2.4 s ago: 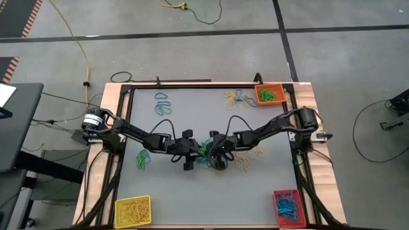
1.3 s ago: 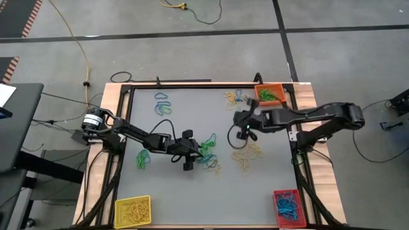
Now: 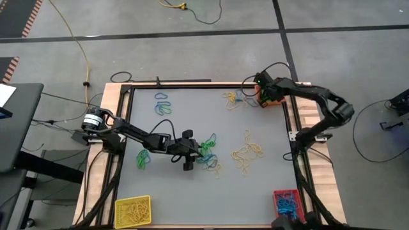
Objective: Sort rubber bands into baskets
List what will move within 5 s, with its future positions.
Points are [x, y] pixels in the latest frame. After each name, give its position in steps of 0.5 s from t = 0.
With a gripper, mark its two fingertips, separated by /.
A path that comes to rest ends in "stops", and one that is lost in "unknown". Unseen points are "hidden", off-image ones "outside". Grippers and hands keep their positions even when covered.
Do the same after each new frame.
robot's left gripper: [202, 148]/[202, 156] [202, 148]/[202, 156] [202, 148]/[202, 155] [202, 148]/[202, 155] [202, 148]/[202, 155] [202, 148]/[202, 155] [202, 148]/[202, 155] [202, 148]/[202, 155] [201, 148]/[201, 156] [200, 151]/[200, 159] [194, 151]/[193, 159]
robot's right gripper: [274, 94]/[274, 94] [272, 95]/[275, 93] [265, 97]/[270, 94] [255, 99]/[260, 94] [247, 106]/[251, 101] [241, 121]/[244, 114] [234, 139]/[235, 132] [229, 148]/[230, 140] [219, 154]/[218, 146] [213, 156]/[213, 149] [210, 157]/[210, 149]

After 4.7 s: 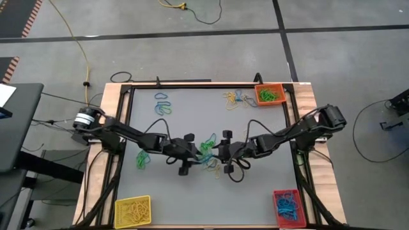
green rubber band: [141, 162] [141, 162] [141, 162] [141, 162] [141, 161] [143, 160] [147, 156] [152, 152] hidden hidden hidden
blue rubber band: [145, 157] [145, 157] [145, 157] [145, 157] [145, 157] hidden hidden hidden [159, 144] stops
green rubber band: [142, 158] [142, 158] [142, 158] [142, 158] [142, 158] hidden hidden [156, 148] [158, 146] stops
robot's left gripper: [202, 156]/[201, 164] [184, 145]/[184, 153] [164, 139]/[166, 146] [147, 147]/[150, 153] [141, 147]/[145, 153] [142, 151]/[144, 153] [152, 148]/[152, 148] [158, 140]/[158, 140] [156, 137]/[159, 144] [154, 151]/[156, 157] [148, 156]/[150, 160]

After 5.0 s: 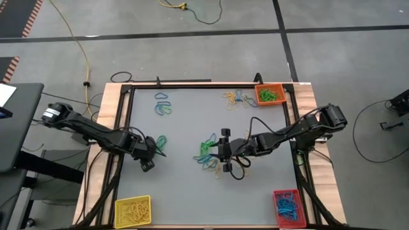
green rubber band: hidden hidden [171, 157] [189, 157] [199, 158] [201, 157] [200, 155] [204, 139] [228, 112] hidden [265, 91]
robot's left gripper: [148, 156]/[150, 160] [152, 156]/[152, 156] [166, 158]/[166, 158] [182, 158]/[182, 158] [192, 161]/[192, 161] [194, 161]/[194, 161] [195, 158]/[195, 158] [196, 146]/[196, 152] [195, 145]/[195, 153] [194, 147]/[193, 155] [193, 150]/[192, 158]
robot's right gripper: [210, 154]/[210, 146] [210, 154]/[210, 146] [209, 155]/[209, 147] [203, 161]/[202, 153] [200, 161]/[199, 153] [200, 160]/[199, 154] [200, 154]/[200, 154] [205, 139]/[205, 139] [225, 107]/[225, 107] [251, 86]/[252, 86] [269, 83]/[269, 83]

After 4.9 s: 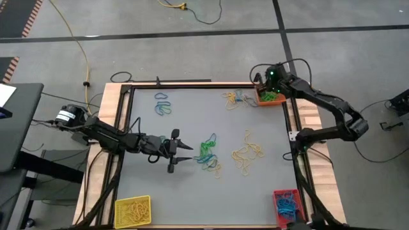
blue rubber band: [161, 142] [161, 142] [161, 142] [161, 142] [161, 142] [161, 142] hidden [161, 142] hidden [171, 143] [186, 151]
robot's left gripper: [193, 150]/[192, 158] [193, 150]/[192, 158] [193, 150]/[192, 158] [193, 150]/[192, 158] [191, 145]/[191, 153] [180, 133]/[183, 140] [161, 139]/[163, 144] [158, 146]/[160, 150] [162, 146]/[162, 146] [165, 145]/[165, 145] [184, 153]/[184, 153]
robot's right gripper: [268, 83]/[268, 82] [270, 85]/[270, 85] [267, 92]/[270, 91] [264, 88]/[271, 84] [245, 105]/[249, 99] [233, 130]/[234, 122] [225, 139]/[226, 130] [225, 140]/[226, 132] [224, 140]/[225, 132] [224, 140]/[225, 132] [215, 153]/[214, 144]

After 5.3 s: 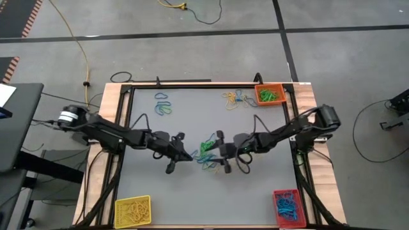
blue rubber band: [196, 155] [203, 162] [204, 162] [213, 166] [240, 176] [269, 190] [286, 204] stops
robot's left gripper: [193, 160]/[193, 160] [201, 167]/[201, 167] [201, 167]/[201, 167] [202, 160]/[202, 163] [206, 152]/[204, 159] [207, 142]/[206, 149] [208, 135]/[208, 142] [208, 134]/[208, 141] [207, 135]/[207, 142] [204, 138]/[204, 144] [201, 145]/[201, 152]
robot's right gripper: [206, 160]/[204, 151] [203, 164]/[201, 155] [204, 162]/[203, 161] [211, 165]/[211, 165] [243, 174]/[243, 173] [278, 196]/[278, 195] [297, 211]/[297, 210] [300, 218]/[301, 215] [295, 207]/[299, 199] [279, 189]/[281, 180] [249, 159]/[250, 150]

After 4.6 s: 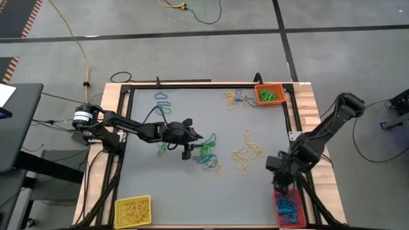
blue rubber band: [206, 160] [206, 160] [206, 160] [209, 160] [209, 160] [206, 160] [207, 160] [209, 160] [210, 159] [212, 158] [214, 157]
robot's left gripper: [203, 138]/[203, 145] [201, 148]/[201, 154] [204, 155]/[204, 161] [207, 155]/[206, 161] [204, 158]/[204, 161] [200, 153]/[199, 161] [200, 151]/[200, 156] [204, 154]/[204, 158] [207, 155]/[207, 155] [210, 147]/[210, 147] [213, 148]/[213, 148]
robot's right gripper: [273, 184]/[274, 175] [244, 155]/[246, 145] [239, 148]/[242, 139] [238, 148]/[240, 139] [238, 148]/[240, 139] [238, 149]/[240, 139] [237, 149]/[240, 139] [236, 150]/[238, 141] [233, 151]/[236, 142] [223, 157]/[224, 148] [213, 158]/[214, 149]

